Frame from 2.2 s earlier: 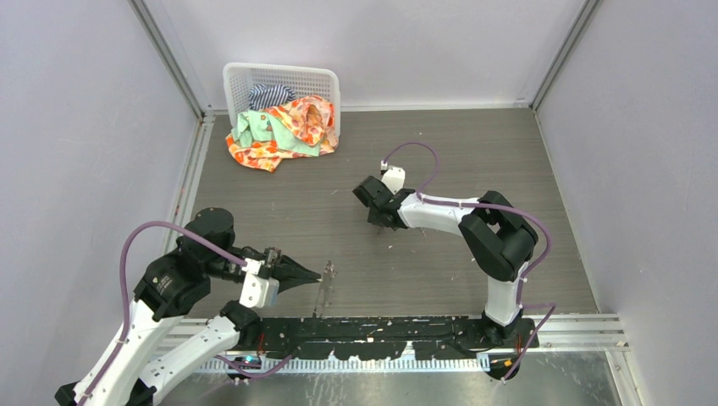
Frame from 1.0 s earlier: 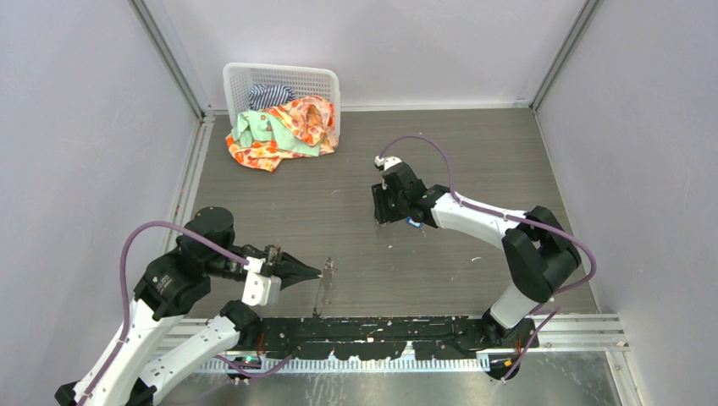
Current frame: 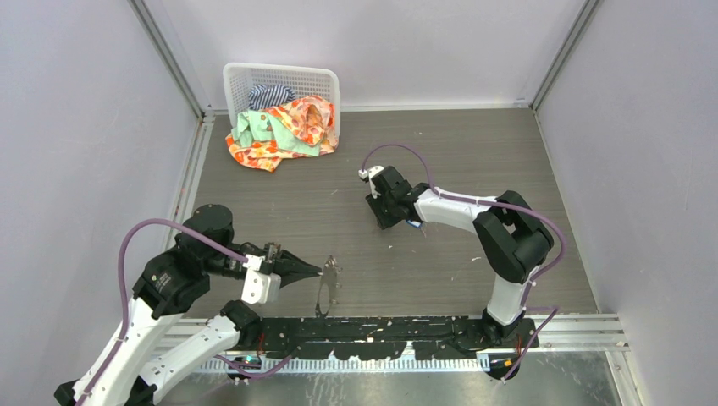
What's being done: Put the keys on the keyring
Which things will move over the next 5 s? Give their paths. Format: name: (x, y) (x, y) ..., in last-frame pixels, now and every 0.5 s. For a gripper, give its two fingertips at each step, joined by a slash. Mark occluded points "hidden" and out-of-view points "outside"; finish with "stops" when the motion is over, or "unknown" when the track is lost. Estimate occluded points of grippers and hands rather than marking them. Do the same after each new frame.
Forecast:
large metal keyring: (328, 286) (328, 286) (328, 285) (331, 287) (335, 291) (331, 295) (331, 296) (333, 291) (329, 301) (336, 292) (336, 291)
key with green tag: hidden hidden (384, 228) (374, 244) (361, 267) hidden hidden hidden hidden (349, 269) (352, 269)
robot's right gripper: (381, 223)/(387, 219) (382, 220)/(384, 219) (384, 221)/(384, 221) (378, 221)/(378, 221) (362, 258)/(362, 258) (351, 275)/(351, 275) (341, 273)/(341, 273) (341, 275)/(341, 275) (345, 277)/(345, 277) (347, 273)/(347, 273) (352, 273)/(352, 273)

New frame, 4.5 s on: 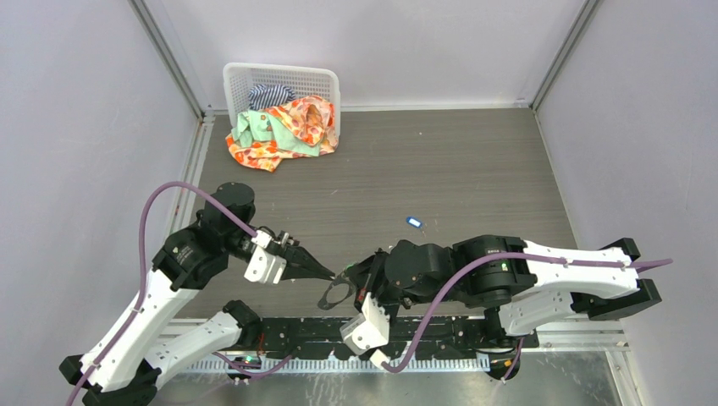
large metal keyring: (337, 292) (336, 291) (345, 292) (332, 289) (345, 293) (342, 287) (338, 285) (335, 283) (361, 264) (359, 257) (346, 256)
key with green tag: (349, 269) (352, 269) (362, 264) (359, 261) (368, 259) hidden hidden hidden (369, 240) stops
robot's left gripper: (335, 277)/(334, 277) (335, 274)/(335, 274) (336, 270)/(335, 271) (335, 271)/(335, 272) (336, 269)/(335, 270) (335, 269)/(335, 270) (334, 270)/(333, 271) (332, 271)/(332, 272) (331, 246)/(328, 265) (337, 235)/(334, 259) (346, 241)/(343, 257)
robot's right gripper: (347, 273)/(347, 273) (353, 273)/(353, 273) (366, 271)/(366, 271) (360, 269)/(360, 269) (371, 263)/(371, 263) (352, 264)/(352, 264) (350, 253)/(350, 253) (358, 251)/(358, 251) (363, 247)/(363, 247) (359, 246)/(359, 246) (357, 247)/(357, 247)

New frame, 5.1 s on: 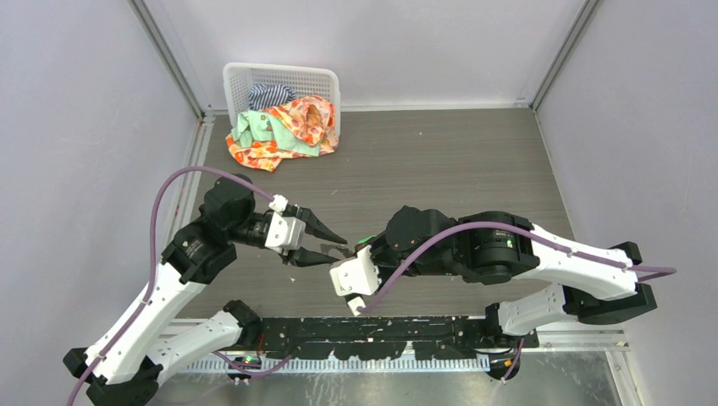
large metal keyring: (342, 256) (347, 258) (350, 259) (349, 260) (353, 271) (352, 271) (351, 276) (349, 280) (344, 279) (343, 277) (348, 272)
key with green tag: (363, 241) (361, 243) (358, 243) (357, 242) hidden hidden hidden (357, 269) stops
robot's left gripper: (346, 245)/(343, 261) (347, 242)/(345, 256) (348, 250)/(347, 257) (346, 252)/(346, 253) stops
robot's right gripper: (356, 248)/(356, 248) (353, 249)/(353, 249) (349, 249)/(349, 249) (349, 249)/(349, 249) (360, 255)/(360, 255) (364, 257)/(364, 257) (368, 261)/(367, 258) (368, 258)/(367, 244) (350, 257)/(349, 246) (352, 261)/(352, 253) (353, 263)/(353, 257)

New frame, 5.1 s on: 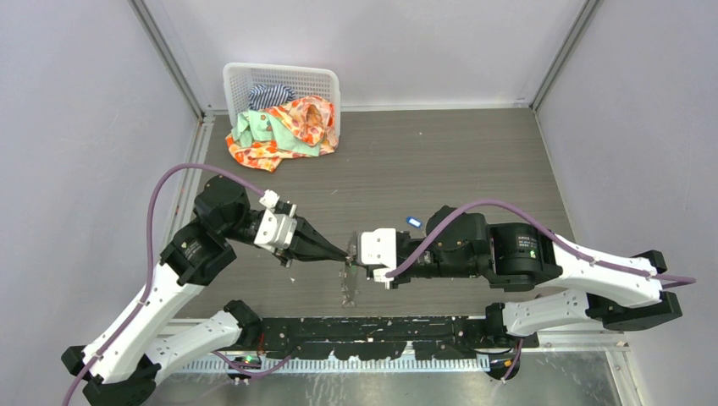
large metal keyring: (350, 270) (346, 272) (347, 264) (348, 263) (351, 261) stops
key with green tag: (356, 264) (356, 261) hidden hidden hidden hidden hidden hidden (359, 246) stops
robot's left gripper: (347, 257)/(347, 258) (346, 247)/(345, 254) (345, 233)/(343, 244) (343, 239)/(341, 249) (346, 243)/(346, 245) (346, 243)/(345, 249) (348, 243)/(347, 244) (351, 235)/(351, 236) stops
robot's right gripper: (352, 259)/(352, 258) (354, 249)/(354, 249) (350, 243)/(350, 243) (351, 243)/(351, 243) (351, 244)/(351, 244) (351, 243)/(351, 243) (353, 244)/(353, 244) (358, 239)/(358, 239) (365, 240)/(367, 233) (366, 244)/(370, 232) (359, 235)/(360, 232)

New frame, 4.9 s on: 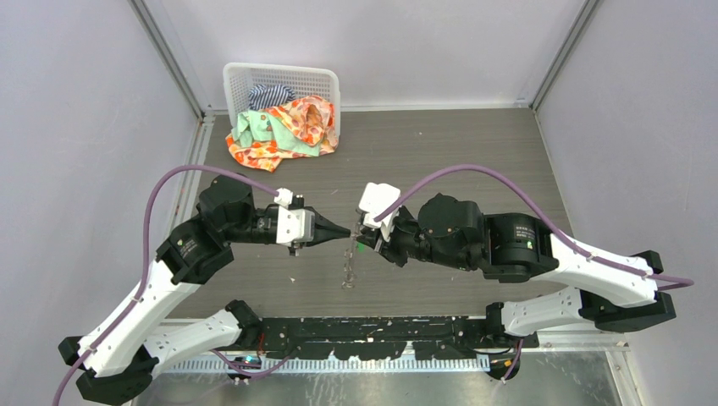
large metal keyring: (351, 256) (353, 258) (357, 265) (368, 296) (371, 299) (371, 299) (371, 299) (371, 299) (372, 293) (386, 271) (355, 275)
key with green tag: (361, 246) (361, 245) (372, 260) (414, 304) (409, 289) (408, 291) (413, 292) (412, 294) (408, 286) (394, 262) (380, 254)
robot's left gripper: (350, 233)/(350, 234) (350, 234)/(350, 235) (350, 234)/(350, 235) (350, 229)/(350, 230) (347, 239)/(346, 253) (344, 253)/(342, 267) (344, 256)/(343, 266) (345, 256)/(343, 264) (345, 256)/(344, 263) (348, 256)/(348, 261) (356, 247)/(354, 259)
robot's right gripper: (359, 236)/(361, 231) (361, 237)/(361, 237) (364, 239)/(364, 239) (373, 243)/(373, 243) (395, 248)/(404, 240) (400, 284)/(418, 276) (399, 290)/(414, 284) (401, 293)/(411, 290) (410, 284)/(410, 284) (393, 255)/(393, 255) (379, 246)/(379, 246)

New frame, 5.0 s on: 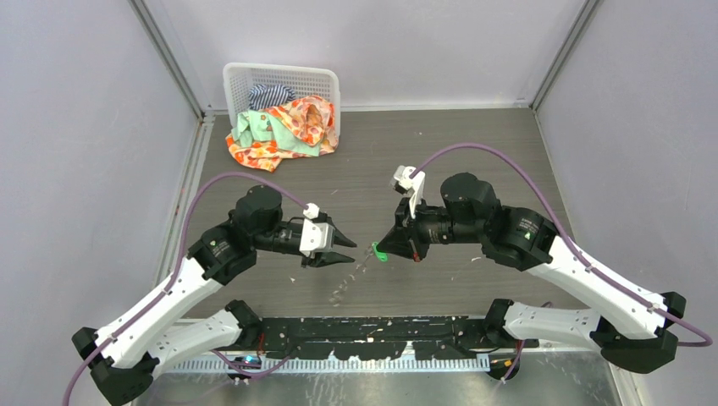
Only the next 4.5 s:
large metal keyring: (352, 276) (381, 263) (373, 266) (370, 269) (358, 268) (358, 264) (366, 261) (370, 261) (373, 264) (376, 266)
key with green tag: (379, 253) (373, 250) (371, 252) (367, 255) (365, 255) (366, 254) (372, 254) (376, 255) (379, 256) (383, 258)
robot's left gripper: (356, 247)/(355, 259) (360, 245)/(359, 258) (362, 243)/(361, 255) (363, 244)/(363, 253) (361, 255)/(359, 267) (362, 246)/(362, 251) (359, 247)/(359, 247) (358, 251)/(358, 251) (359, 252)/(358, 254) (369, 257)/(367, 269)
robot's right gripper: (379, 246)/(379, 246) (372, 243)/(372, 243) (369, 245)/(369, 245) (365, 248)/(365, 248) (363, 246)/(363, 246) (361, 247)/(361, 247) (366, 248)/(366, 248) (381, 250)/(381, 250) (389, 256)/(389, 256) (382, 253)/(382, 253)

